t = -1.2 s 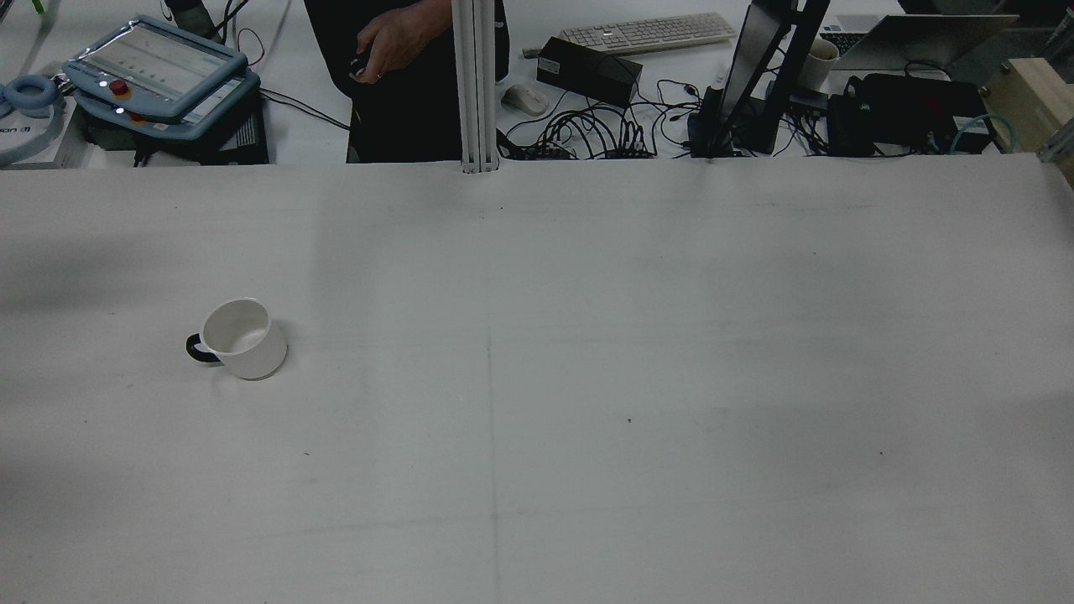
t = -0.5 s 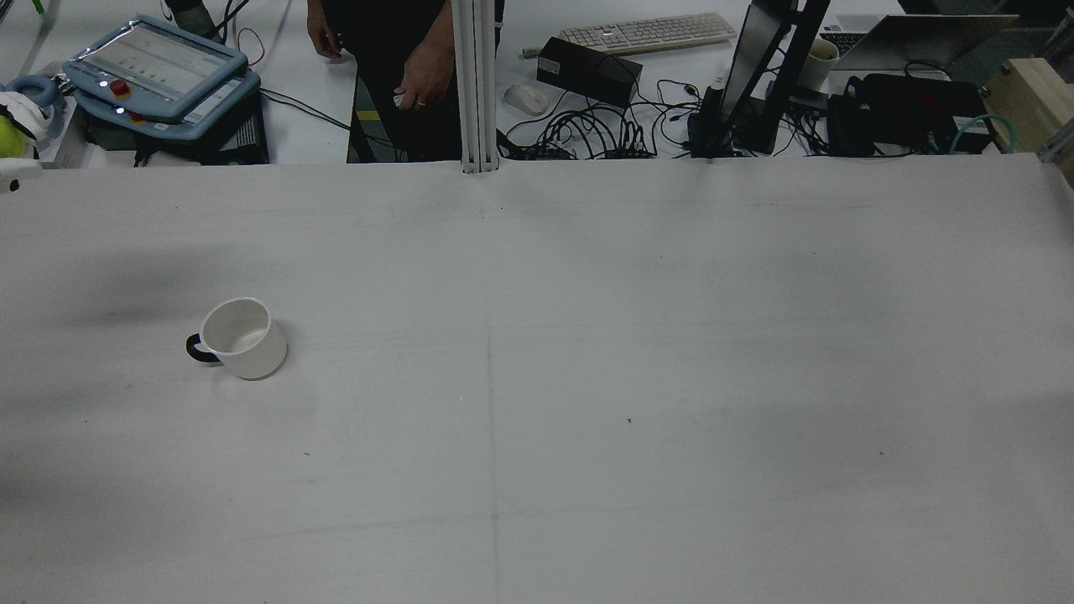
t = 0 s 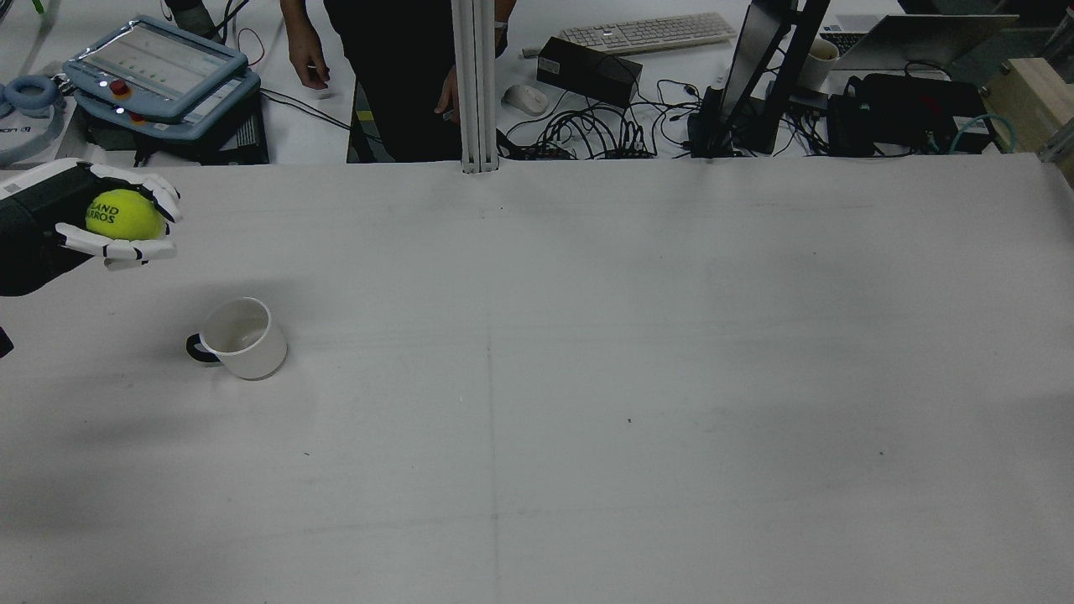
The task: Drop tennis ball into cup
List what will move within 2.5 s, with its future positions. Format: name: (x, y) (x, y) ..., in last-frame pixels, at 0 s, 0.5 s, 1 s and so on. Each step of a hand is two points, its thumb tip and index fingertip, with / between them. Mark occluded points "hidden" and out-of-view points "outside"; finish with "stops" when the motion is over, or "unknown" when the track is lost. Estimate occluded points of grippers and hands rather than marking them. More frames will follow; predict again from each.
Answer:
yellow tennis ball: (124, 218) (143, 228) (151, 233) (187, 283) (222, 324) (243, 335)
black and white robot hand: (175, 247)/(178, 216) (192, 258)/(198, 228) (199, 266)/(217, 224) (197, 270)/(217, 189) (177, 254)/(194, 143) (118, 197)/(123, 77)
human hand on the left: (327, 79)/(322, 89) (339, 80)/(334, 92) (344, 84)/(314, 108) stops
human hand on the right: (436, 111)/(446, 117) (425, 117)/(442, 125) (417, 121)/(437, 127) (421, 121)/(436, 129) stops

